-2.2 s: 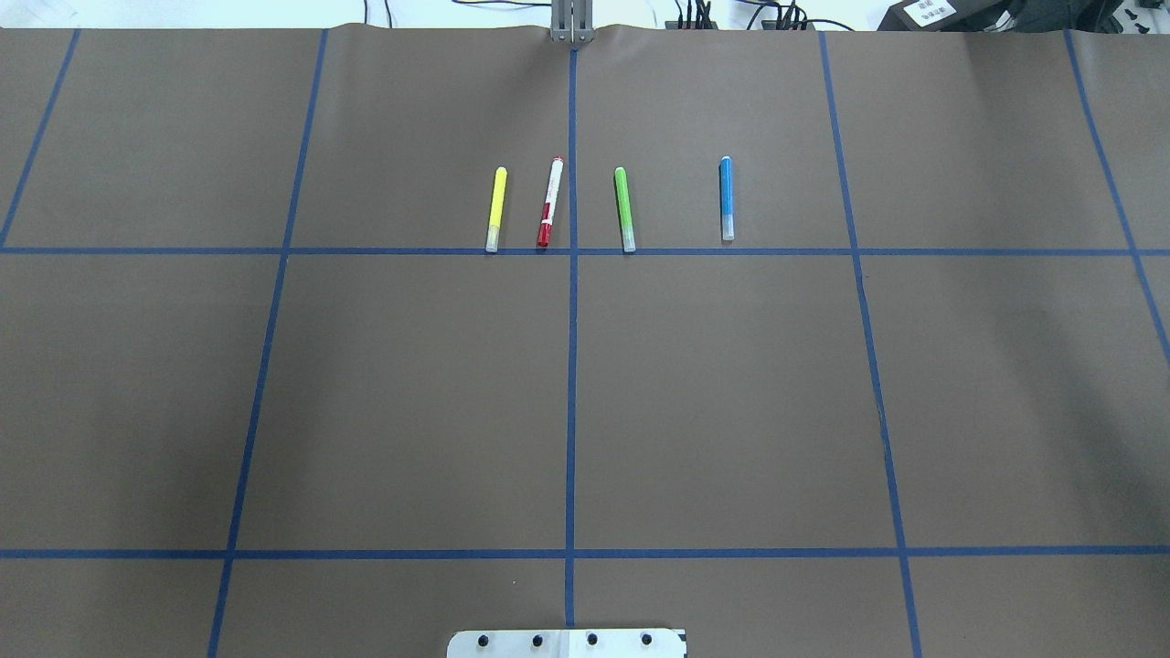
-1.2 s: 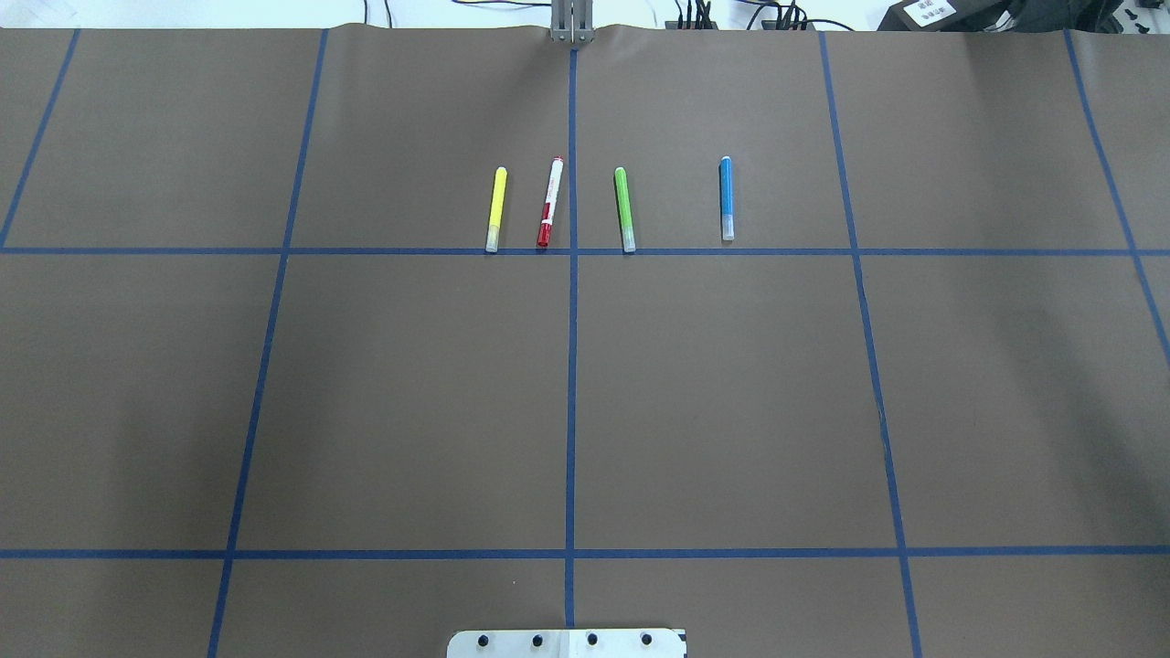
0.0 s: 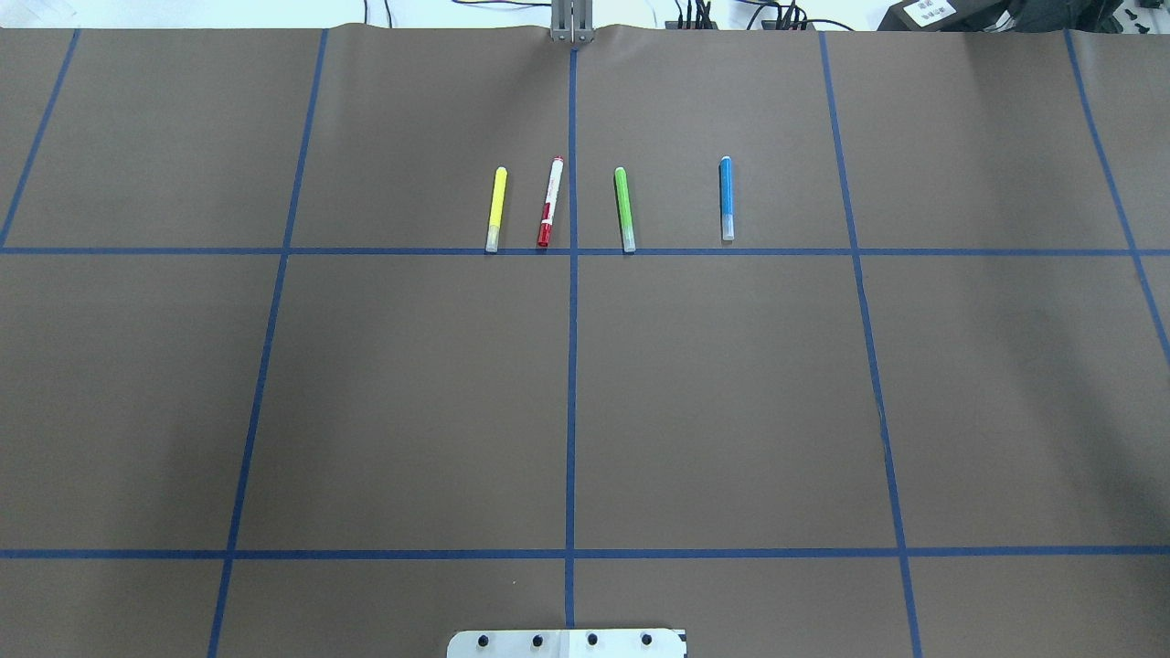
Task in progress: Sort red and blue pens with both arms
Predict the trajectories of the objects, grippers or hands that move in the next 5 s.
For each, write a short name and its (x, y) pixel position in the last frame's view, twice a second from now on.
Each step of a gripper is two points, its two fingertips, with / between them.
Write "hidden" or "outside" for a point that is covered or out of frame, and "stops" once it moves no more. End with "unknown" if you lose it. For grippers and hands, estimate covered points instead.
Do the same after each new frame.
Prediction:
robot's left gripper: outside outside (79, 218)/(146, 234) (273, 206)/(340, 229) (431, 190)/(492, 208) (508, 169)/(562, 187) (521, 161)/(568, 176) (529, 174)/(574, 187) (540, 181)/(567, 189) (542, 185)/(564, 191) (550, 186)/(560, 188)

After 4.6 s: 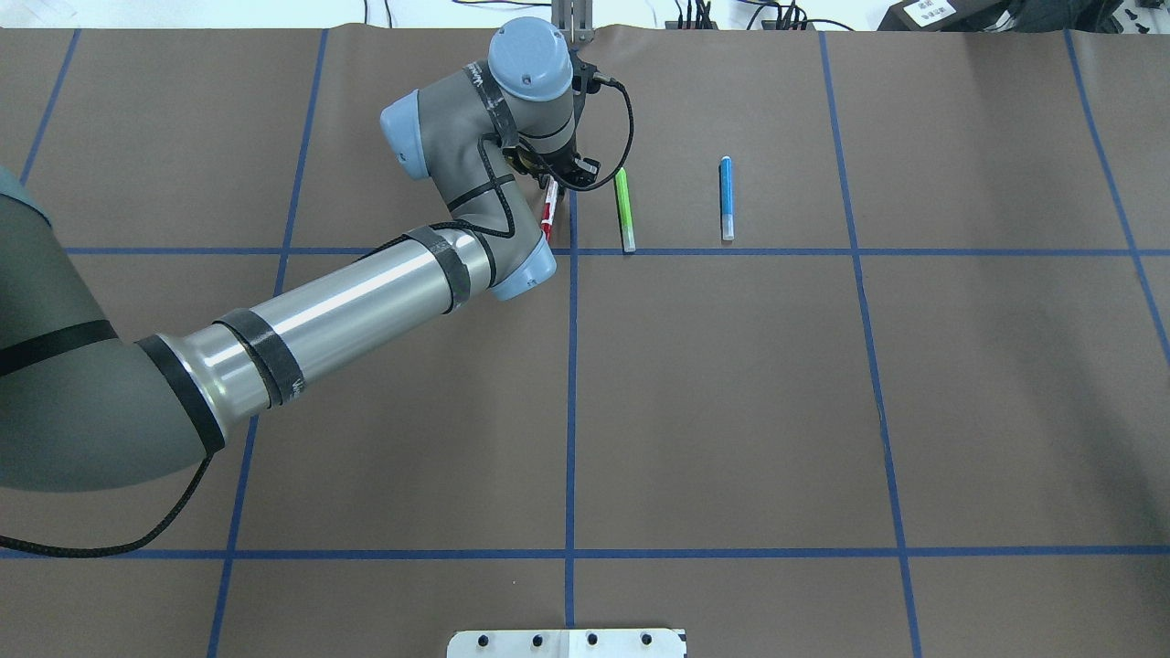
red and white pen: (550, 203) (554, 200) (552, 182) (409, 201) (203, 214) hidden hidden hidden hidden hidden hidden
robot's left gripper: (543, 185)/(564, 191) (552, 184)/(562, 187) (560, 158)/(571, 160) (441, 179)/(451, 180) (213, 196)/(225, 195) (10, 214)/(22, 214) outside outside outside outside outside
robot's right gripper: outside outside outside outside (1163, 261)/outside (1156, 256)/outside (1095, 219)/(1166, 210) (1007, 208)/(1079, 203) (981, 206)/(1052, 202) stops

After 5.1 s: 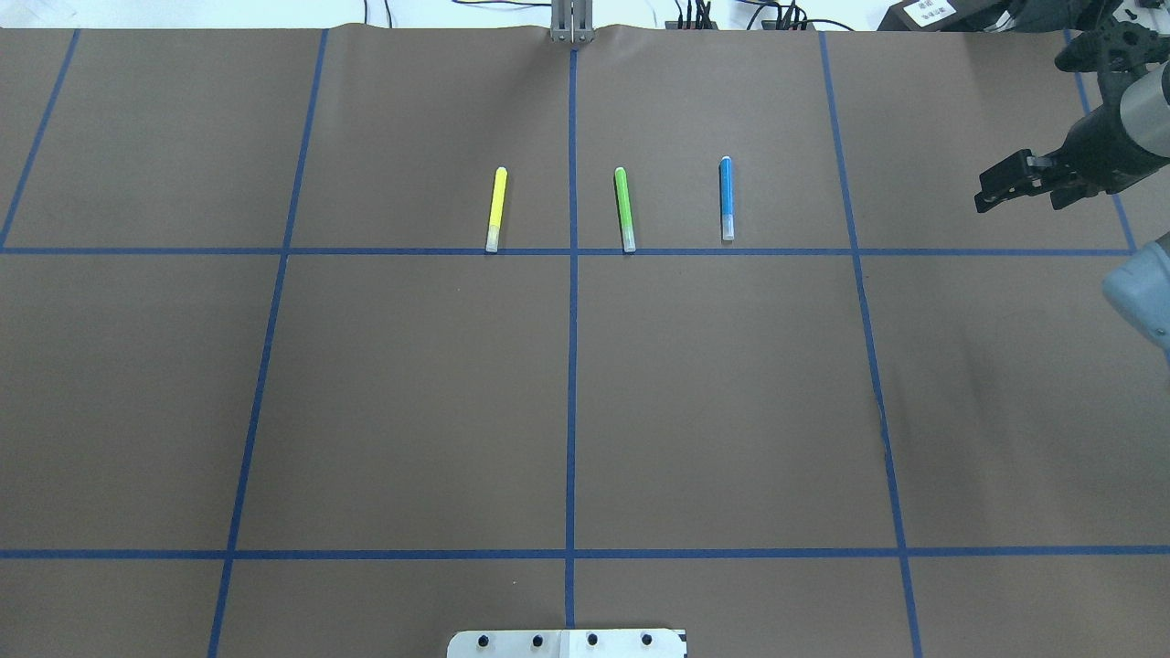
robot's right gripper: (980, 206)/(1052, 202) (980, 206)/(1052, 202) (980, 206)/(1051, 202) (980, 206)/(1052, 203) (980, 206)/(1052, 203) (980, 206)/(1051, 203) (975, 202)/(1047, 200) (954, 201)/(1026, 201) (860, 197)/(928, 205) (760, 176)/(820, 184) (715, 174)/(765, 179)

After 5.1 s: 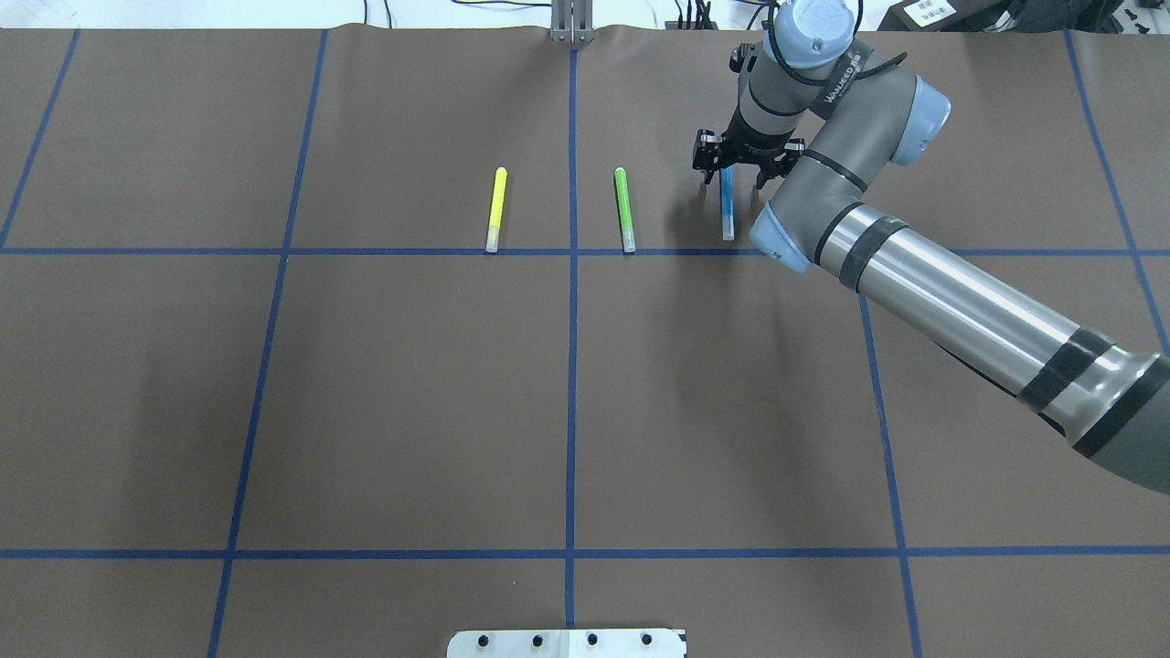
blue pen: (728, 199) (726, 198) (723, 196) (778, 196) (877, 197) (936, 197) hidden hidden hidden hidden hidden
robot's right gripper: (710, 179)/(759, 183) (707, 180)/(739, 182) (717, 179)/(728, 180) (726, 152)/(737, 153) (814, 145)/(826, 147) (1031, 191)/(1044, 194) outside outside outside outside outside

